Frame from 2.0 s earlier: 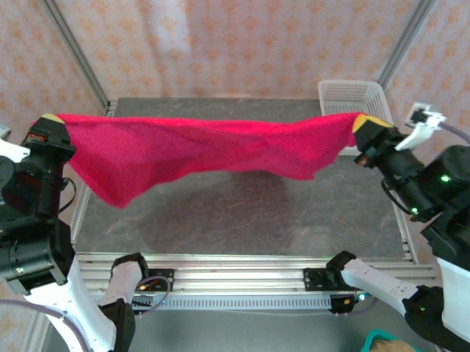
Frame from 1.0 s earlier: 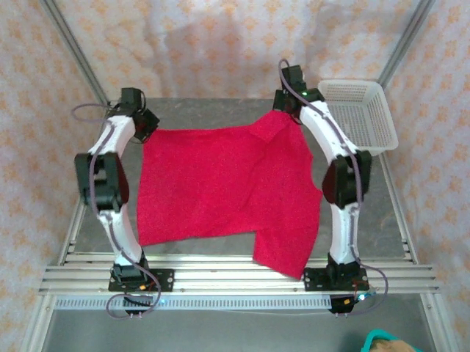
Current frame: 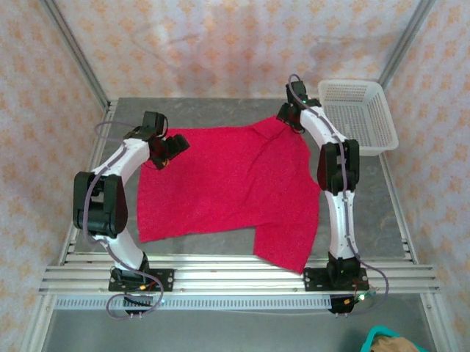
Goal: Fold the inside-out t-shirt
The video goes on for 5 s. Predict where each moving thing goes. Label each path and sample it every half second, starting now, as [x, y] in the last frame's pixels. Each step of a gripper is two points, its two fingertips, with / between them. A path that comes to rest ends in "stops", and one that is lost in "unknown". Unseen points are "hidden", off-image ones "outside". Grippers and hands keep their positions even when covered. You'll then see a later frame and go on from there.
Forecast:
robot's left gripper: [168, 161]/[185, 148] [172, 162]/[188, 150] [172, 163]/[188, 152] [172, 163]/[188, 153] [172, 163]/[188, 153] [171, 168]/[187, 158] [166, 161]/[181, 150] [166, 161]/[181, 150] [167, 161]/[180, 152] [165, 163]/[178, 153] [155, 169]/[166, 158]
robot's right gripper: [282, 117]/[294, 122] [259, 128]/[268, 135] [263, 129]/[272, 137] [268, 133]/[270, 134] [265, 108]/[265, 108] [254, 101]/[268, 114] [262, 102]/[276, 114] [269, 111]/[279, 120] [274, 112]/[275, 112] [274, 85]/[281, 97] [271, 129]/[282, 140]

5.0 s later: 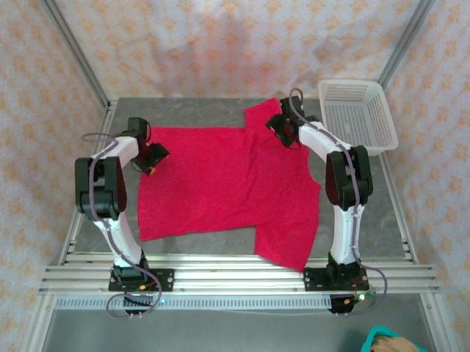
red t-shirt: [236, 182] [234, 174] [232, 166] [231, 163] [231, 163] [231, 163] [231, 163] [231, 164] [230, 160] [228, 153] [227, 148]
robot's left gripper: [154, 168]/[166, 157] [159, 145]/[169, 134] [154, 143]/[167, 130] [129, 188]/[139, 177] [134, 203]/[143, 192] [139, 205]/[143, 200] [139, 201]/[139, 200] [132, 195]/[132, 195] [129, 196]/[129, 195] [133, 175]/[133, 175] [135, 160]/[135, 159]
robot's right gripper: [270, 126]/[282, 138] [271, 122]/[281, 134] [275, 109]/[287, 121] [279, 161]/[298, 169] [294, 190]/[313, 198] [290, 217]/[302, 222] [280, 241]/[291, 245] [292, 237]/[292, 237] [301, 221]/[302, 222] [289, 172]/[289, 172] [291, 146]/[292, 146]

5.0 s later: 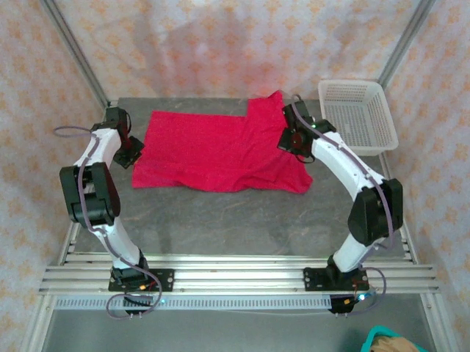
robot's left gripper: [135, 160]/[136, 159] [137, 159]/[138, 158] [139, 158]/[139, 158] [129, 158]/[144, 145] [150, 178]/[162, 167] [150, 176]/[162, 166] [149, 174]/[161, 163] [149, 174]/[161, 164] [153, 174]/[164, 164] stops
robot's right gripper: [290, 146]/[291, 146] [289, 138]/[289, 138] [285, 134]/[286, 134] [279, 139]/[288, 143] [266, 160]/[274, 165] [266, 164]/[270, 166] [261, 141]/[262, 141] [248, 130]/[260, 135] [265, 148]/[276, 153] [266, 151]/[274, 154] [267, 136]/[267, 137]

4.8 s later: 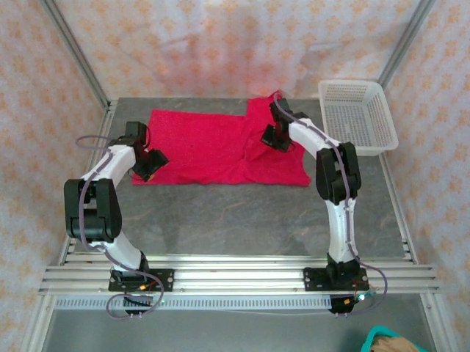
red t-shirt: [226, 144] [225, 146] [224, 147] [223, 149] [228, 170] [226, 174] [225, 180] [226, 187] stops
robot's left gripper: [153, 174]/[164, 165] [153, 175]/[164, 166] [157, 175]/[168, 165] [145, 185]/[154, 174] [138, 195]/[149, 182] [160, 165]/[172, 156] [150, 191]/[161, 179] [140, 142]/[151, 132] [142, 148]/[153, 139] [145, 148]/[155, 141] [149, 144]/[150, 144]
robot's right gripper: [269, 145]/[269, 145] [257, 133]/[267, 137] [267, 152]/[280, 158] [282, 172]/[295, 179] [292, 189]/[306, 195] [275, 162]/[287, 169] [275, 176]/[288, 182] [281, 124]/[293, 131] [282, 127]/[291, 133] [283, 126]/[285, 127] [282, 121]/[283, 121]

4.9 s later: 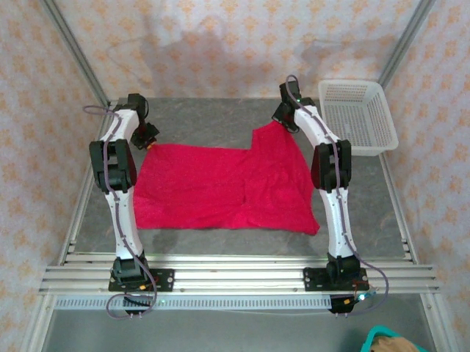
red t-shirt: [226, 186] [226, 191] [226, 196] [223, 200] stops
robot's left gripper: [149, 145]/[150, 145] [142, 146]/[143, 145] [138, 167]/[138, 167] [133, 175]/[133, 174] [135, 199]/[140, 195] [129, 184]/[139, 174] [135, 185]/[145, 176] [139, 185]/[149, 177] [142, 184]/[151, 177] [145, 186]/[154, 179] [146, 188]/[155, 182]
robot's right gripper: [283, 121]/[283, 122] [287, 132]/[287, 132] [299, 165]/[299, 165] [304, 180]/[305, 181] [305, 206]/[308, 208] [287, 184]/[295, 188] [274, 180]/[282, 182] [271, 184]/[271, 184] [267, 206]/[278, 210] [283, 180]/[294, 183] [281, 209]/[293, 213]

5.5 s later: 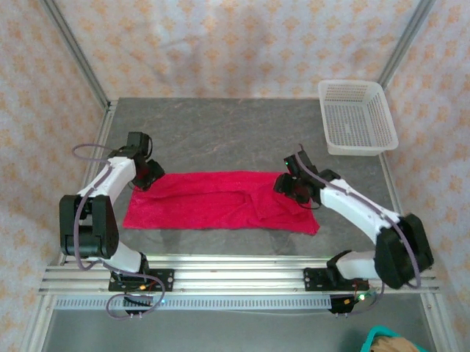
red t-shirt: [222, 201] [223, 202] [225, 175] [224, 175] [224, 175] [224, 175] [224, 175] [239, 177] [229, 177] [212, 177] [207, 177]
robot's left gripper: [150, 183]/[159, 176] [155, 191]/[163, 185] [157, 166]/[164, 160] [151, 163]/[160, 156] [161, 170]/[171, 163] [157, 168]/[168, 161] [158, 173]/[168, 165] [163, 172]/[173, 164] [147, 173]/[154, 163] [145, 173]/[152, 163] [146, 177]/[153, 167]
robot's right gripper: [279, 187]/[293, 193] [284, 198]/[298, 207] [290, 168]/[305, 178] [289, 162]/[306, 171] [294, 160]/[315, 170] [296, 173]/[309, 178] [296, 173]/[297, 173] [311, 160]/[312, 160] [278, 146]/[279, 146] [217, 145]/[218, 145] [195, 148]/[198, 148]

